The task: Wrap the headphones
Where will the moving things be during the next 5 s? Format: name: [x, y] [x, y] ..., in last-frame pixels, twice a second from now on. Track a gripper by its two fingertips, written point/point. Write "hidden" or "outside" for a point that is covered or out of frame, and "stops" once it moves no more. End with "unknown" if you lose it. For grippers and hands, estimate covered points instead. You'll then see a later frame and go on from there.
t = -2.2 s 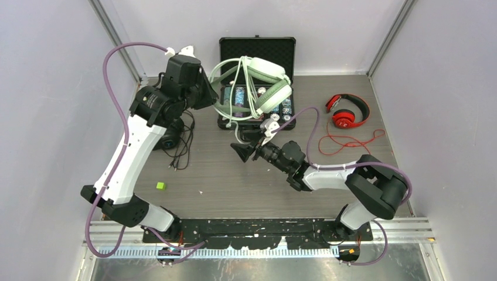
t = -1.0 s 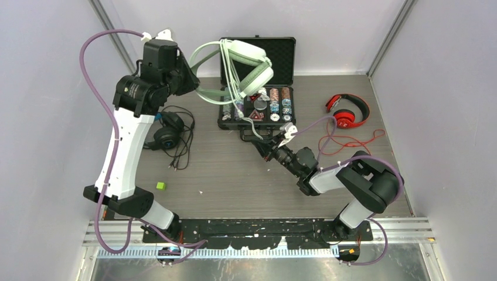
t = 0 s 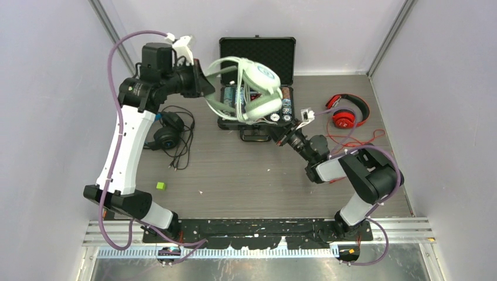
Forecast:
mint green headphones: [249, 89] [248, 137] [245, 161] [241, 174] [241, 178] stops
robot's left gripper: [212, 88]/[213, 89] [223, 116]/[224, 116] [235, 141]/[235, 142] [234, 146]/[234, 147] [235, 144]/[234, 153] [236, 141]/[234, 160] [235, 133]/[240, 151] [250, 144]/[258, 148] [257, 165]/[262, 168] [252, 160]/[262, 166] [240, 124]/[260, 138]
robot's right gripper: [265, 124]/[266, 124] [269, 134]/[269, 134] [274, 161]/[275, 161] [266, 177]/[267, 177] [267, 180]/[268, 179] [267, 180]/[268, 179] [266, 180]/[267, 179] [269, 179]/[271, 178] [274, 178]/[281, 176] [285, 153]/[293, 154] [320, 122]/[330, 134]

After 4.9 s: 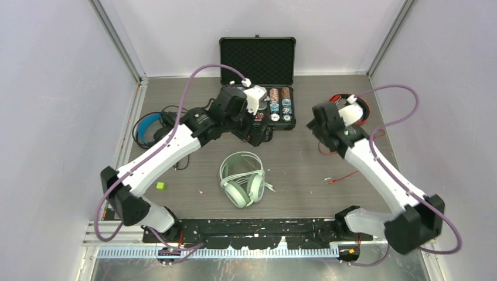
red headphones: [347, 112] [347, 112] [347, 112] [347, 111] [350, 109] [344, 107] [309, 106] [264, 116] [258, 128] stops
robot's left gripper: [245, 125]/[265, 138] [204, 139]/[224, 155] [200, 136]/[220, 153] [200, 135]/[220, 152] [199, 135]/[219, 150] [203, 131]/[223, 143] [211, 105]/[234, 113] [231, 91]/[252, 101] [231, 102]/[246, 111] [232, 104]/[242, 111] [236, 109]/[239, 112]
robot's right gripper: [313, 125]/[324, 135] [350, 116]/[353, 131] [352, 111]/[352, 125] [349, 114]/[350, 126] [353, 122]/[353, 123] [359, 113]/[361, 116] [329, 109]/[332, 111] [285, 115]/[289, 114] [279, 123]/[282, 123] stops

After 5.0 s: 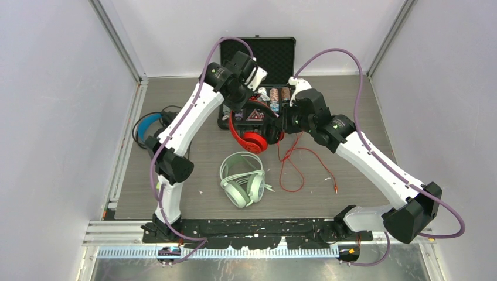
red headphones: [256, 127] [250, 116] [242, 97] [247, 90] [239, 70] [235, 58] [237, 65] [238, 71] [240, 72] [244, 69] [246, 65]
robot's left gripper: [236, 110]/[238, 111] [233, 111]/[234, 112] [211, 82]/[213, 82] [217, 81]/[219, 81] [216, 65]/[218, 65] [203, 55]/[205, 55] [205, 60]/[207, 60] [206, 68]/[208, 68] [211, 69]/[213, 69] [217, 66]/[219, 66] [218, 63]/[220, 63]
robot's right gripper: [277, 124]/[280, 123] [268, 123]/[281, 121] [276, 120]/[289, 115] [266, 125]/[278, 115] [272, 119]/[277, 117] [315, 123]/[318, 124] [342, 119]/[342, 119] [322, 121]/[323, 121] [307, 118]/[316, 120] [285, 119]/[292, 116] [281, 129]/[288, 127]

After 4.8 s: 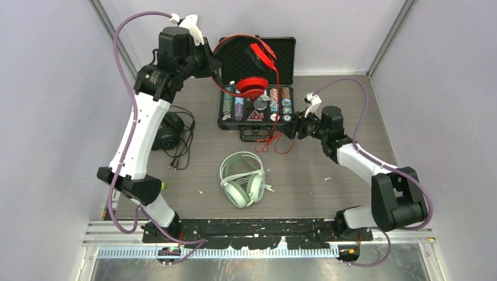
red headphones: [246, 66] [247, 64] [248, 63] [248, 63] [217, 53] [185, 53] [168, 65] [171, 69] [188, 73] [205, 77] [221, 78]
robot's left gripper: [218, 64]/[219, 64] [219, 61]/[220, 60] [219, 61]/[221, 60] [221, 61]/[222, 61] [210, 58]/[212, 58] [140, 62]/[141, 61] [141, 73]/[143, 72] [146, 77]/[148, 77] [150, 79]/[152, 78] [179, 80]/[181, 79] [201, 77]/[202, 76]
robot's right gripper: [279, 128]/[287, 125] [290, 130]/[299, 130] [283, 142]/[291, 142] [274, 138]/[282, 138] [281, 131]/[281, 131] [354, 93]/[354, 93] [362, 101]/[362, 101] [328, 113]/[328, 113] [339, 107]/[346, 114] [292, 106]/[301, 107] [259, 123]/[266, 112]

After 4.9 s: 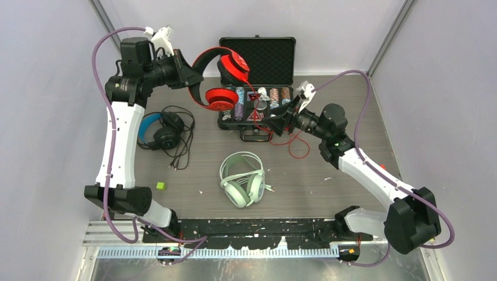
red headphones: [221, 78] [224, 71] [230, 84] [240, 102] [248, 138] [248, 157] [243, 147] [242, 137] [245, 118] [247, 93] [249, 79]
robot's left gripper: [200, 77]/[202, 77] [208, 70]/[209, 70] [212, 69]/[213, 69] [229, 81]/[230, 81] [251, 132]/[252, 133] [236, 139]/[238, 140] [223, 127]/[224, 128] [216, 119]/[218, 120] [215, 106]/[217, 106] [214, 89]/[216, 88] [220, 77]/[222, 77]
robot's right gripper: [261, 120]/[269, 111] [251, 136]/[256, 124] [254, 137]/[255, 134] [253, 129]/[253, 129] [255, 115]/[255, 115] [269, 108]/[269, 108] [266, 116]/[266, 116] [250, 122]/[250, 122] [235, 123]/[236, 123] [231, 127]/[232, 127] [243, 131]/[244, 130]

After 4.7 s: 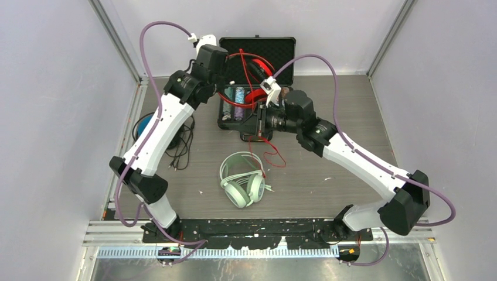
red headphones: [248, 81] [250, 77] [252, 77] [253, 78] [251, 69] [245, 58] [237, 63] [230, 66] [224, 63] [219, 61] [219, 62]
robot's left gripper: [216, 82]/[218, 81] [220, 77]/[222, 76] [223, 79]/[225, 79] [225, 80]/[227, 79] [228, 74]/[230, 73] [223, 66]/[225, 66] [204, 59]/[206, 58] [211, 84]/[213, 84] [219, 100]/[221, 101] [194, 71]/[196, 71] [194, 43]/[196, 42]
robot's right gripper: [237, 129]/[238, 128] [244, 130]/[244, 130] [245, 126]/[248, 124] [244, 131]/[249, 125] [253, 142]/[254, 140] [272, 134]/[272, 134] [331, 125]/[331, 125] [364, 115]/[364, 115] [365, 99]/[365, 100] [364, 106]/[364, 106] [360, 111]/[360, 111]

